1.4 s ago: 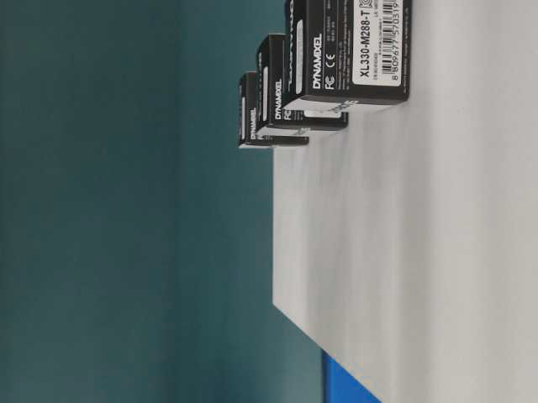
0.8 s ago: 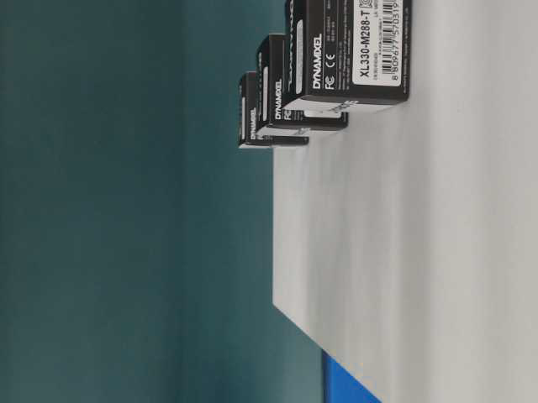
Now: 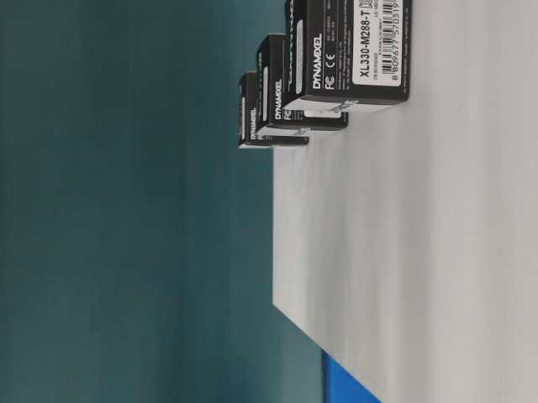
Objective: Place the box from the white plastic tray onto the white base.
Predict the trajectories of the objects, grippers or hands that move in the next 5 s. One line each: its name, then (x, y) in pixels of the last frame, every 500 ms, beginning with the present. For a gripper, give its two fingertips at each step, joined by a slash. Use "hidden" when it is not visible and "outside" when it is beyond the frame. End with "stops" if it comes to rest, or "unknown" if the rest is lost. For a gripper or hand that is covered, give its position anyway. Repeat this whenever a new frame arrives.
black and white Dynamixel box: hidden hidden (380, 25) (428, 22) (440, 24) stops
black robot gripper: outside outside (307, 18)/(307, 2) (348, 16)/(348, 0) (361, 18)/(361, 1) (361, 18)/(361, 2) (354, 21)/(352, 1) (310, 32)/(305, 9) outside outside outside

